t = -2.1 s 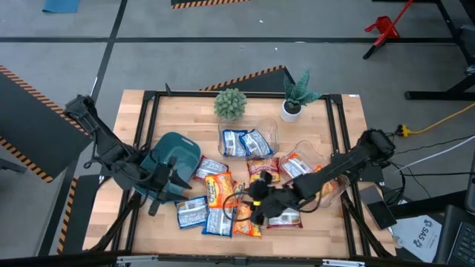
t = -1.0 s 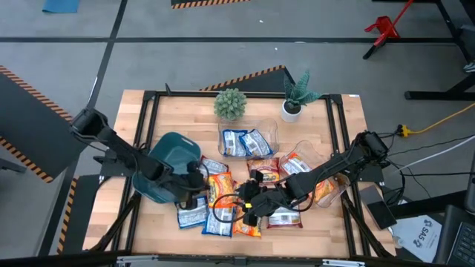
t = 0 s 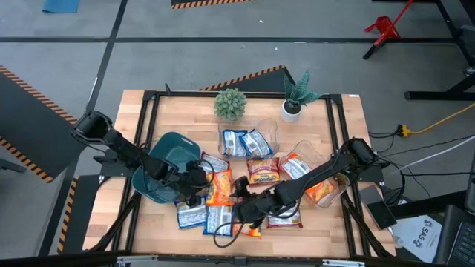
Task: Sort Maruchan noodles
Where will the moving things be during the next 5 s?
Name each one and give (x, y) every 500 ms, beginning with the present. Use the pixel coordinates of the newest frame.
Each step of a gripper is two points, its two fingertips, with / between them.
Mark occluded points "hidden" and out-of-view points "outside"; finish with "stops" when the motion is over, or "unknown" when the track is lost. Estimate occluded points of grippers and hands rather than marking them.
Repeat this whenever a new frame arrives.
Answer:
orange Maruchan noodle packet: (220, 188) (220, 188) (218, 187) (217, 187) (216, 186) (239, 178) (258, 182) (277, 173) (296, 152) (298, 154) (300, 156)
robot's right gripper: (235, 208)/(231, 197) (236, 203)/(228, 190) (227, 197)/(220, 185) (226, 193)/(222, 186) (220, 185)/(220, 184) (243, 172)/(243, 172) (265, 180)/(266, 180) (276, 181)/(276, 181) (300, 153)/(300, 153) (305, 155)/(305, 154) (302, 157)/(302, 157)

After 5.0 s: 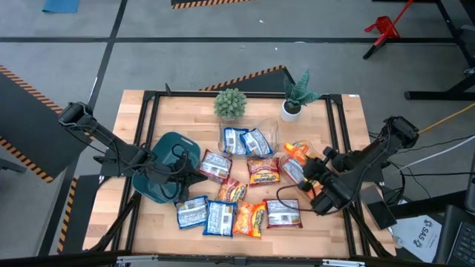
orange Maruchan noodle packet: (300, 156) (301, 158) (301, 160) (302, 162) (304, 159) (302, 166) stops
robot's left gripper: (208, 178)/(208, 178) (208, 178)/(208, 178) (208, 178)/(208, 178) (208, 178)/(208, 178) (208, 176)/(208, 176) (208, 177)/(208, 177) (208, 177)/(208, 177) (208, 177)/(208, 177) (202, 204)/(202, 205) (177, 231)/(173, 235) (187, 217)/(185, 222)
robot's right gripper: (302, 157)/(302, 157) (301, 159)/(301, 159) (305, 163)/(305, 162) (306, 162)/(306, 162) (306, 161)/(308, 158) (293, 179)/(297, 170) (292, 174)/(298, 167) (295, 181)/(298, 177) (272, 203)/(274, 198) (239, 221)/(239, 207) (235, 218)/(236, 203)

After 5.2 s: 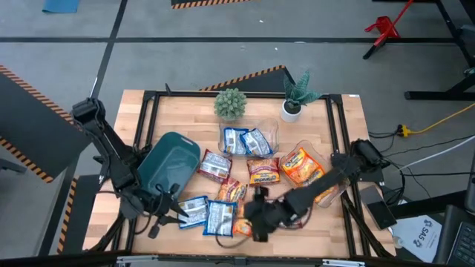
dark red Maruchan noodle packet: (284, 214) (284, 214) (283, 205) (278, 206) (272, 207) stops
robot's left gripper: (189, 218)/(187, 223) (194, 213)/(192, 218) (196, 210)/(195, 215) (196, 210)/(195, 215) (199, 206)/(198, 210) (193, 206)/(191, 211) (188, 211)/(185, 216) (212, 199)/(210, 204) (231, 205)/(229, 210) (236, 202)/(233, 206) (250, 210)/(248, 214)
robot's right gripper: (247, 224)/(248, 208) (280, 239)/(281, 224) (280, 223)/(282, 211) (284, 215)/(284, 215) (268, 212)/(268, 212) (233, 198)/(233, 198) (284, 221)/(284, 220) (288, 235)/(302, 233) (280, 214)/(292, 211) (282, 217)/(286, 215) (278, 220)/(283, 220)

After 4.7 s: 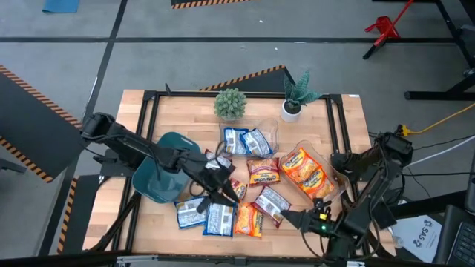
dark red Maruchan noodle packet: (272, 204) (272, 204) (272, 204) (272, 204) (272, 204) (270, 201) (268, 198) (267, 197) (255, 191) (236, 179) (206, 156)
robot's left gripper: (240, 204)/(237, 208) (257, 210)/(255, 214) (263, 200)/(263, 203) (260, 201)/(260, 201) (257, 200)/(257, 200) (256, 199)/(256, 199) (256, 199)/(256, 199) (254, 199)/(254, 200) (242, 194)/(242, 194) (197, 191)/(197, 192) (163, 177)/(162, 177)
robot's right gripper: (281, 213)/(284, 212) (279, 221)/(284, 221) (280, 221)/(287, 221) (281, 220)/(288, 220) (276, 220)/(285, 221) (270, 210)/(279, 211) (265, 202)/(274, 204) (265, 202)/(269, 202) (260, 204)/(264, 204) (235, 190)/(239, 189) (205, 159)/(209, 158)

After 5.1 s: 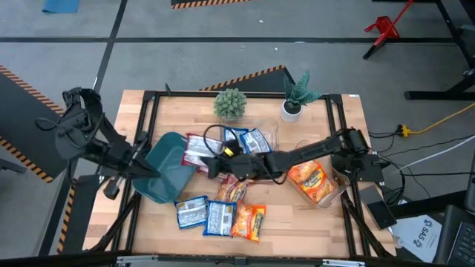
dark red Maruchan noodle packet: (202, 152) (177, 153) (174, 155) (173, 157) (166, 173) stops
robot's left gripper: (161, 175)/(161, 175) (160, 175)/(160, 175) (161, 174)/(160, 174) (161, 173)/(161, 173) (161, 173)/(161, 173) (161, 173)/(161, 173) (177, 176)/(177, 177) (213, 202)/(211, 209) (231, 223)/(228, 230) stops
robot's right gripper: (201, 158)/(205, 157) (176, 157)/(179, 156) (172, 161)/(176, 158) (173, 163)/(177, 159) (169, 161)/(177, 153) (195, 176)/(201, 166) (256, 186)/(265, 175) (265, 222)/(272, 209) (251, 246)/(255, 232) (250, 244)/(253, 231) (255, 231)/(257, 226)

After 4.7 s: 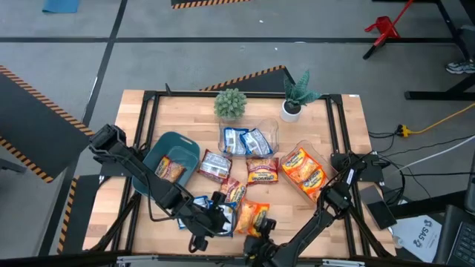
orange Maruchan noodle packet: (252, 218) (251, 219) (247, 216) (249, 205) (276, 198) (302, 191) (319, 186) (323, 186) (326, 185) (326, 181) (326, 178)
robot's left gripper: (230, 224)/(228, 230) (230, 223)/(228, 230) (216, 213)/(213, 220) (195, 205)/(192, 214) (192, 204)/(190, 213) (193, 202)/(190, 210) (194, 194)/(193, 202) (195, 186)/(195, 194) (198, 181)/(198, 190) (202, 173)/(202, 182) (204, 170)/(204, 178)
robot's right gripper: (251, 237)/(255, 226) (254, 232)/(254, 232) (255, 219)/(255, 219) (254, 206)/(254, 206) (269, 187)/(269, 187) (306, 177)/(306, 177) (330, 185)/(330, 185) (333, 184)/(333, 184) (340, 182)/(340, 182) (339, 179)/(339, 179) (335, 174)/(335, 174)

